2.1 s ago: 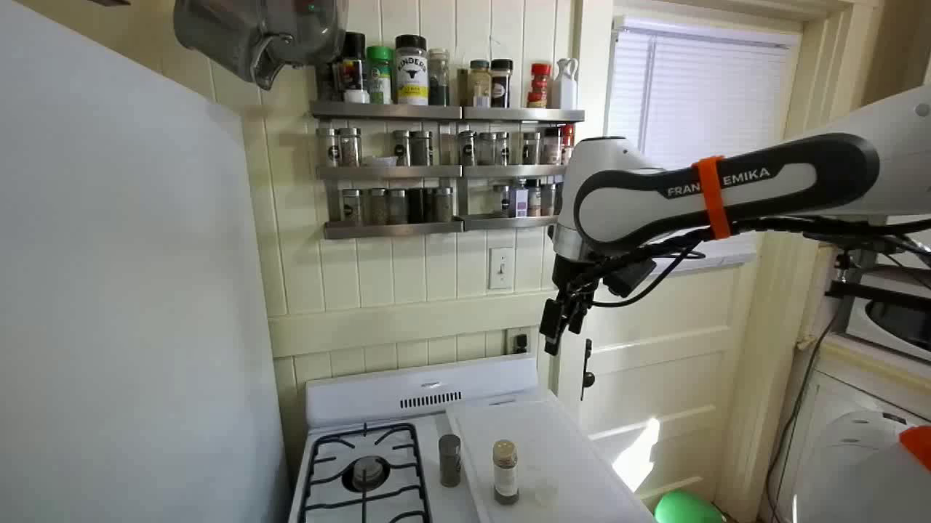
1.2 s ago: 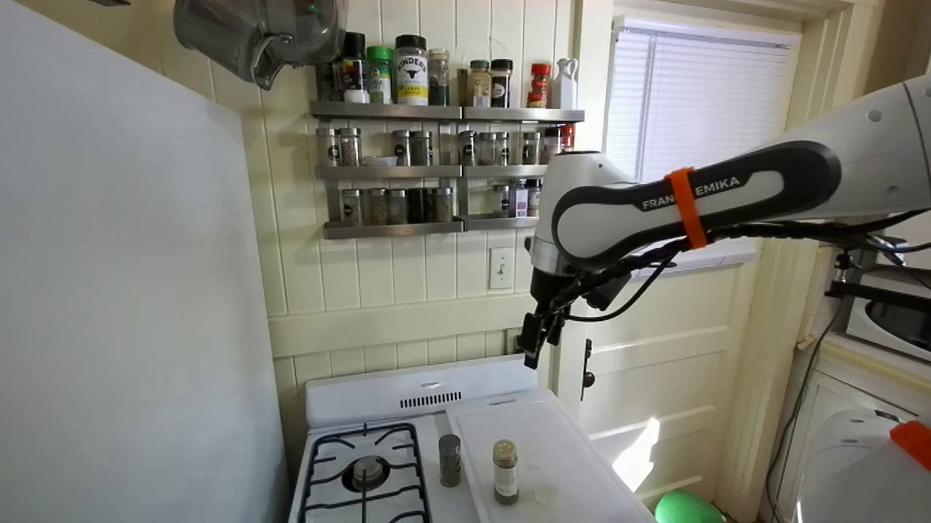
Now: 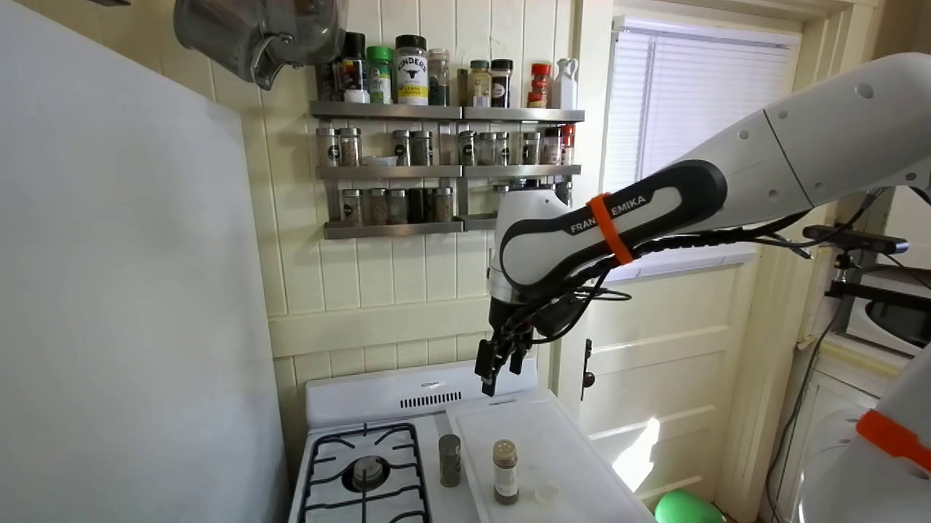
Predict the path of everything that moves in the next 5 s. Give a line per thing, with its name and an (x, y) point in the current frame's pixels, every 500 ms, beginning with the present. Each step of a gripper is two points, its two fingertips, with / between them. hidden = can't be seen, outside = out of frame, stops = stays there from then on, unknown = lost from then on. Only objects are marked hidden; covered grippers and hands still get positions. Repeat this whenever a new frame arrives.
spice jar with white label: (505, 472) (505, 472) (505, 472) (505, 472) (505, 472) (505, 472) (505, 472) (505, 472) (508, 469) (508, 468) (519, 448)
gripper: (515, 373)/(491, 394) (509, 390)/(478, 412) (508, 401)/(473, 419) (510, 417)/(472, 430) (524, 437)/(485, 451) (531, 444)/(494, 461) (532, 441)/(503, 459) (531, 436)/(500, 457) (521, 442)/(504, 455) stops

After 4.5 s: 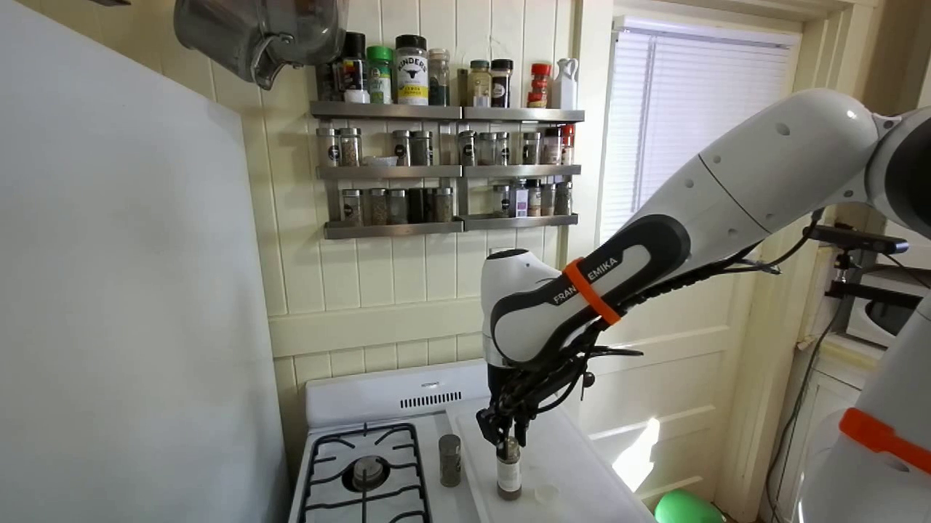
spice jar with white label: (508, 468) (519, 447) (531, 426) (538, 409) (528, 405) (527, 418) stops
gripper: (520, 444)/(505, 456) (525, 437)/(509, 448) (544, 406)/(528, 413) (551, 391)/(535, 397) (541, 388)/(526, 393) (537, 399)/(523, 405) (538, 398)/(510, 411) (530, 408)/(502, 425) (534, 413)/(506, 431) (544, 421)/(514, 438) (561, 430)/(525, 439)

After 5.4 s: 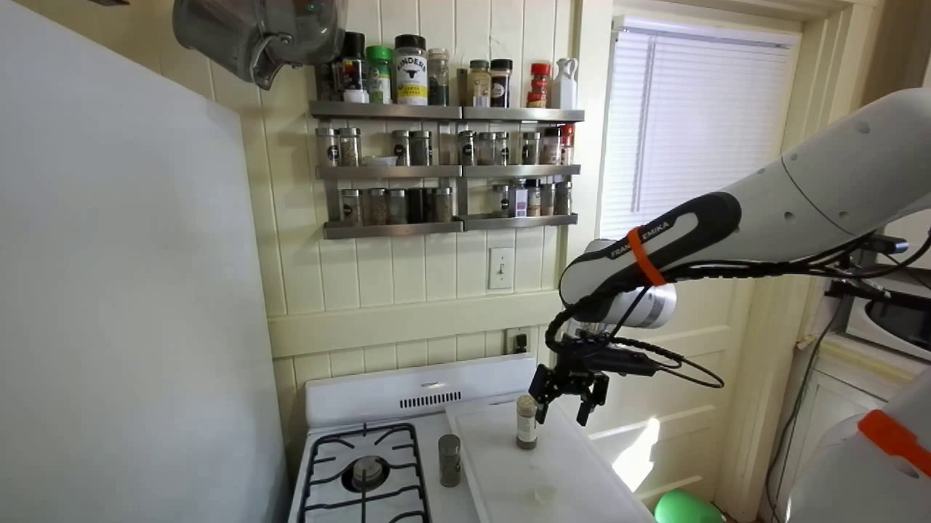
gripper: (580, 424)/(542, 424) (583, 421)/(544, 418) (600, 403)/(561, 391) (587, 394)/(548, 379) (577, 398)/(539, 383) (565, 404)/(527, 390) (557, 412)/(519, 399) (550, 417)/(513, 404) (544, 422)/(506, 410) (540, 425)/(505, 416) (528, 426)/(511, 422)

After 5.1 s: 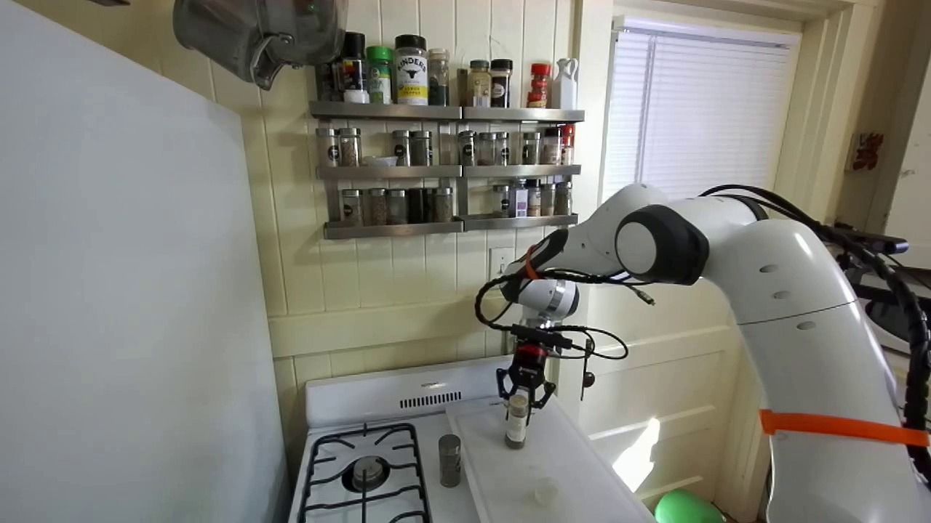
spice jar with white label: (516, 421) (520, 417) (517, 407) (512, 399) (508, 392) (506, 384) (501, 372) (498, 363) (498, 356) (499, 350) (499, 344)
gripper: (528, 426)/(512, 421) (530, 423)/(514, 419) (529, 405)/(513, 405) (521, 399)/(506, 401) (515, 389)/(500, 391) (514, 379)/(500, 382) (509, 368)/(495, 373) (503, 360)/(489, 365) (504, 351)/(490, 356) (505, 344)/(491, 350) (505, 339)/(491, 344)

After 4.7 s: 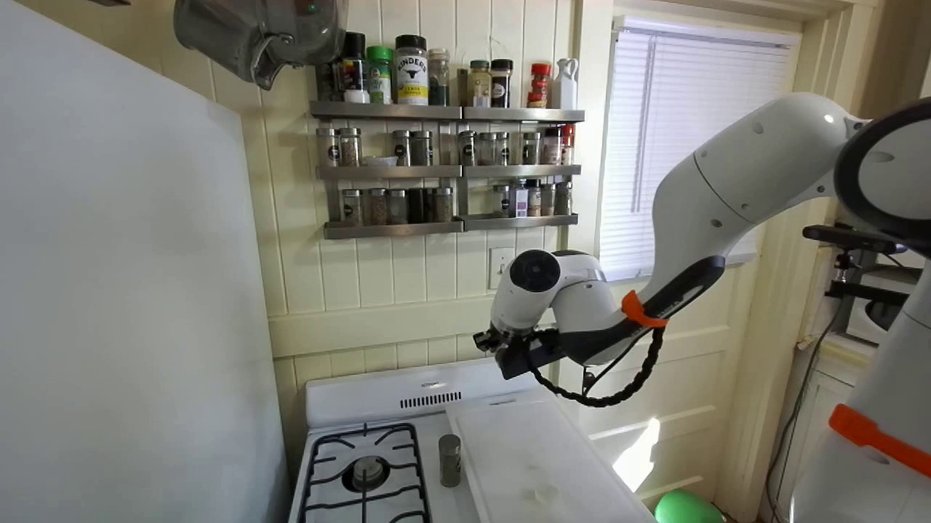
spice jar with white label: (499, 347) (499, 340) (498, 333) (495, 330) (494, 325) (493, 321) (495, 320) (496, 320) stops
gripper: (505, 343)/(491, 348) (504, 334)/(490, 339) (502, 328)/(488, 333) (500, 326)/(486, 331) (498, 320)/(484, 325) (498, 314)/(484, 319) (500, 311)/(486, 316) stops

